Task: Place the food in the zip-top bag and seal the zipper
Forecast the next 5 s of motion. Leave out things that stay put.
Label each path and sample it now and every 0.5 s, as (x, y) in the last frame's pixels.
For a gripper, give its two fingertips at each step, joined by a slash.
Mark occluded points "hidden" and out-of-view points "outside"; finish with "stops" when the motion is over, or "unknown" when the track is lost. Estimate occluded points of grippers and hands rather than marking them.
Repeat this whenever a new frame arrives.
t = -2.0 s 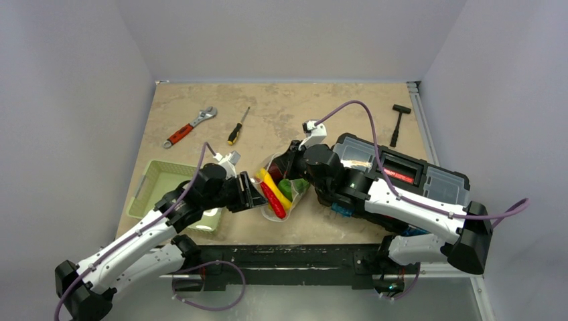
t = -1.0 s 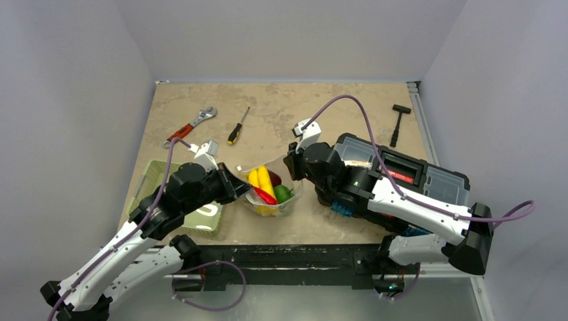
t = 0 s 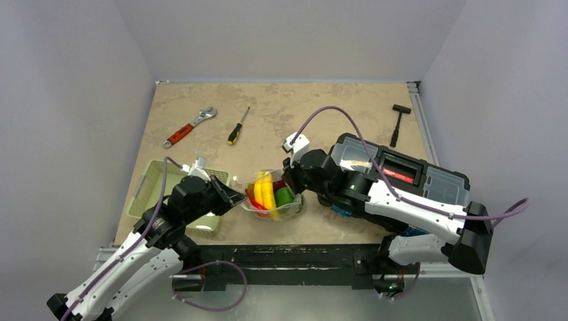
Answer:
clear polka-dot zip-top bag of toy food: (271, 194) (272, 197) (271, 198) (271, 199) (271, 199) (270, 200) (266, 199) (267, 196) (272, 200) (272, 204) (272, 207)
robot's left gripper: (245, 196)/(245, 195) (250, 191)/(250, 190) (250, 189)/(251, 189) (249, 189)/(250, 189) (245, 191)/(246, 190) (244, 192)/(244, 191) (221, 202)/(235, 183) (215, 182)/(239, 192) (220, 175)/(243, 182) (227, 186)/(246, 191) (235, 188)/(242, 191)
robot's right gripper: (282, 176)/(283, 175) (268, 193)/(270, 190) (258, 206)/(270, 186) (252, 207)/(267, 183) (246, 206)/(261, 182) (247, 203)/(259, 183) (256, 189)/(257, 187) (262, 190)/(263, 188) (263, 197)/(268, 187) (259, 199)/(270, 177) (254, 205)/(264, 182)

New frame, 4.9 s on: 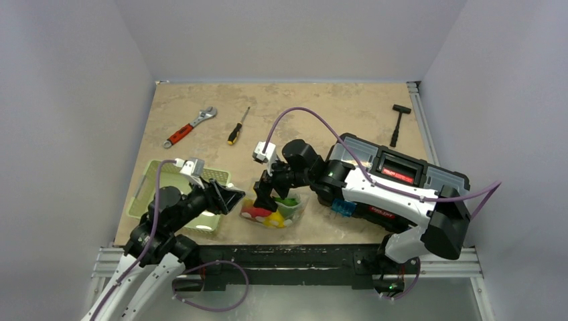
robot's left gripper: (232, 188)/(243, 191) (235, 188)/(239, 189) (230, 184)/(242, 190) (226, 194)/(241, 198) (227, 192)/(240, 196) (210, 188)/(227, 195) (224, 187)/(240, 203) (229, 197)/(234, 206) (230, 194)/(231, 196) stops
robot's right gripper: (254, 205)/(264, 181) (254, 209)/(264, 183) (253, 206)/(262, 180) (254, 201)/(266, 176) (253, 217)/(263, 188) (256, 209)/(267, 184) (257, 212)/(266, 186) (257, 214)/(267, 188) (262, 214)/(273, 186) (256, 203)/(264, 170) (237, 208)/(238, 181)

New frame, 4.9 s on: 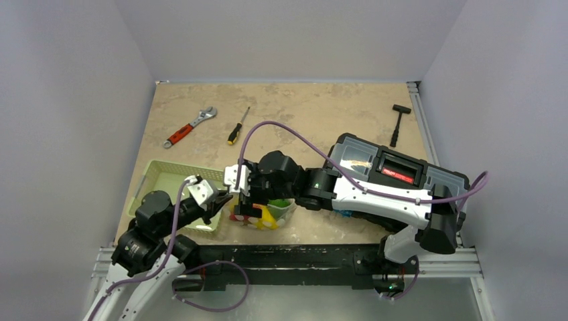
robot's left gripper: (231, 192)/(232, 194) (230, 192)/(233, 195) (199, 189)/(215, 188) (217, 190)/(227, 199) (232, 189)/(238, 203) (236, 191)/(240, 206) (229, 186)/(236, 207) (232, 195)/(235, 205) stops
robot's right gripper: (236, 208)/(238, 179) (240, 193)/(240, 192) (245, 194)/(246, 192) (250, 193)/(250, 191) (251, 196)/(251, 194) (251, 197)/(251, 196) (252, 198)/(252, 196) (252, 199)/(252, 197) (252, 199)/(253, 196) (246, 200)/(247, 192) (245, 200)/(245, 198)

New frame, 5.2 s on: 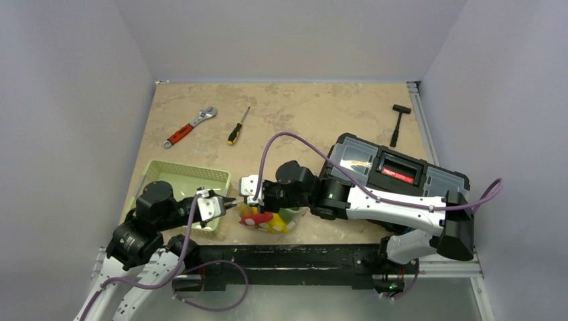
clear polka-dot zip-top bag of toy food: (272, 215) (271, 215) (269, 215) (269, 217) (271, 218) (271, 217) (271, 217) (268, 216) (265, 214) (259, 210) (255, 207)
robot's left gripper: (236, 200)/(237, 203) (240, 198)/(241, 201) (243, 189)/(247, 205) (234, 188)/(242, 212) (239, 196)/(241, 202) (241, 200)/(242, 202) (240, 199)/(241, 201) (239, 196)/(239, 197) (234, 189)/(235, 191) (220, 179)/(221, 180) (209, 176)/(210, 177)
robot's right gripper: (246, 203)/(246, 201) (244, 201)/(244, 199) (243, 200)/(243, 198) (247, 201)/(247, 199) (248, 203)/(248, 201) (248, 203)/(248, 197) (241, 203)/(242, 192) (241, 200)/(241, 196) (249, 199)/(250, 195) (264, 197)/(265, 194) (283, 202)/(284, 199)

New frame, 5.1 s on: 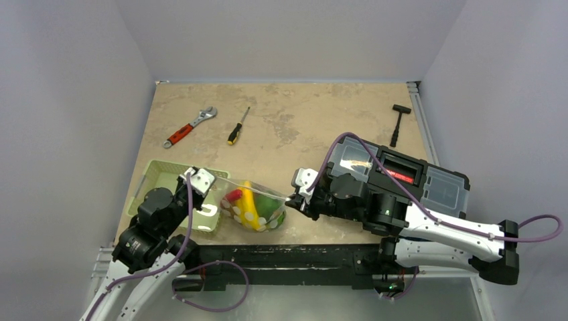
clear polka-dot zip-top bag of toy food: (254, 206) (253, 205) (253, 204) (256, 182) (261, 156) (266, 143) (273, 139) (271, 141) (272, 141) (282, 136) (292, 132)
robot's left gripper: (208, 176)/(209, 176) (212, 179)/(213, 180) (214, 180)/(215, 181) (196, 167)/(222, 187) (186, 167)/(215, 184) (186, 167)/(215, 184) (186, 167)/(215, 184) (186, 166)/(215, 184) (187, 167)/(216, 184) (185, 166)/(215, 183) (159, 162)/(193, 165)
robot's right gripper: (286, 202)/(287, 199) (274, 212)/(284, 187) (240, 195)/(247, 182) (246, 179)/(247, 177) (252, 142)/(253, 141) (269, 119)/(271, 118) (274, 120)/(275, 119) (255, 131)/(267, 123) (252, 129)/(273, 116) (273, 119)/(298, 106) (345, 107)/(381, 97)

